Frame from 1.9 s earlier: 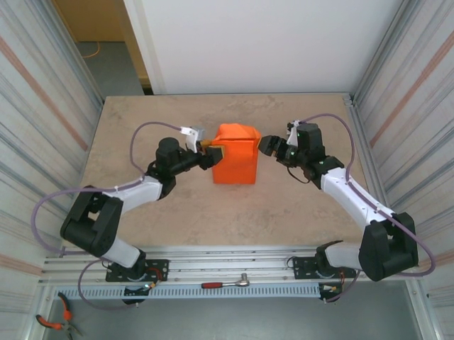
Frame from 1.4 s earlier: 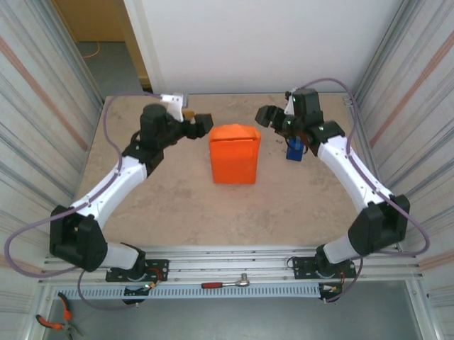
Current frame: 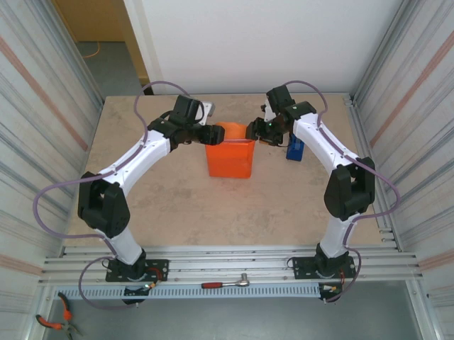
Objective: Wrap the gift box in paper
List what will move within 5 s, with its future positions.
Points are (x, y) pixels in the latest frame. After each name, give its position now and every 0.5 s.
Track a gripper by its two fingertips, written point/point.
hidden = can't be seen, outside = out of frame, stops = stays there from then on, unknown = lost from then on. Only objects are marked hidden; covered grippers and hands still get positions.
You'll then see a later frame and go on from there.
robot's left gripper: (205, 131)/(221, 134) (173, 106)/(197, 108) (187, 142)/(208, 146) (197, 145)/(220, 151) (202, 132)/(225, 138) (199, 134)/(223, 141) (199, 133)/(222, 139) (181, 129)/(204, 130) (200, 136)/(222, 140) (207, 137)/(221, 140) (208, 137)/(221, 139)
robot's right gripper: (248, 137)/(260, 141) (254, 118)/(275, 125) (259, 137)/(277, 144) (256, 151)/(275, 156) (253, 151)/(273, 155) (239, 141)/(260, 143) (236, 142)/(258, 143) (236, 142)/(257, 143) (236, 142)/(257, 144) (244, 135)/(267, 138) (240, 142)/(262, 144)

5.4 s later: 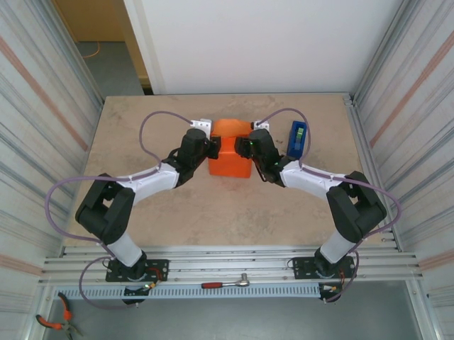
gift box in orange wrapping paper: (231, 149) (230, 147) (232, 153) (234, 158) stops
robot's left gripper: (211, 137)/(218, 138) (212, 135)/(212, 135) (210, 137)/(211, 137) (214, 147)/(215, 147) (214, 147)/(215, 147) (196, 136)/(218, 136) (207, 148)/(229, 151) stops
robot's right gripper: (241, 139)/(253, 140) (250, 136)/(251, 136) (249, 139)/(250, 139) (240, 138)/(263, 140) (240, 151)/(262, 153) (242, 151)/(262, 155) (242, 151)/(262, 155) (252, 144)/(275, 151) (249, 153)/(269, 157) (252, 151)/(262, 152) (251, 148)/(258, 149)

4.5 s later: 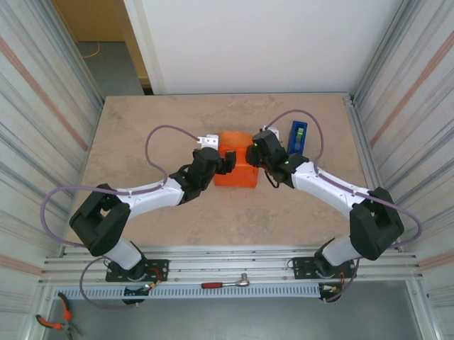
robot's left gripper: (209, 150)/(231, 152) (209, 151)/(231, 153) (210, 151)/(231, 153) (210, 151)/(231, 153) (210, 151)/(231, 153) (210, 151)/(231, 153) (210, 151)/(231, 153) (208, 151)/(230, 154) (195, 138)/(218, 141) (206, 151)/(222, 154) (213, 151)/(222, 153)
robot's right gripper: (252, 151)/(262, 152) (250, 148)/(259, 149) (246, 147)/(262, 149) (257, 146)/(257, 146) (254, 140)/(262, 141) (249, 138)/(266, 140) (248, 148)/(267, 152) (247, 150)/(265, 155) stops

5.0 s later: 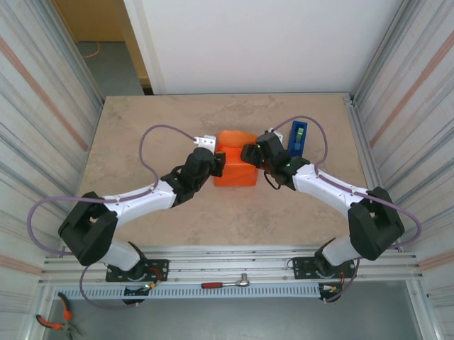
robot's left gripper: (213, 151)/(221, 153) (215, 147)/(225, 149) (220, 139)/(221, 139) (219, 135)/(220, 135) (200, 131)/(222, 134) (206, 141)/(228, 144) (201, 141)/(223, 144) (197, 142)/(219, 144) (194, 141)/(216, 143) stops

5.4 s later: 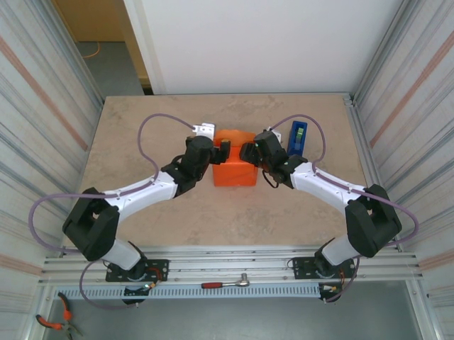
robot's left gripper: (201, 138)/(224, 141) (208, 144)/(231, 149) stops
robot's right gripper: (246, 150)/(263, 156) (246, 151)/(263, 156) (248, 152)/(266, 158) (251, 145)/(266, 148) (248, 144)/(261, 146) (278, 148)/(278, 149) (261, 146)/(261, 146) (253, 143)/(253, 144) (251, 144)/(252, 144) (247, 149)/(247, 149) (245, 149)/(245, 150)

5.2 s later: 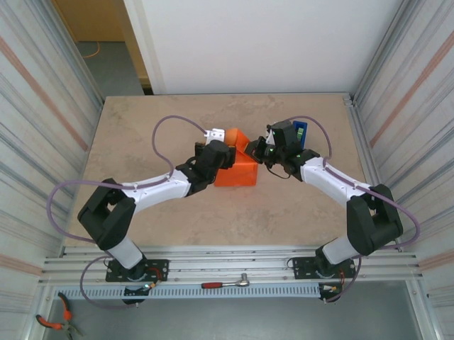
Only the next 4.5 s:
robot's left gripper: (207, 144)/(229, 147) (200, 140)/(222, 142) (204, 146)/(225, 149) (204, 146)/(225, 149) (204, 147)/(225, 149) (196, 138)/(219, 138) (182, 143)/(193, 140) (198, 151)/(203, 150) (212, 149)/(217, 148) (222, 152)/(228, 152)

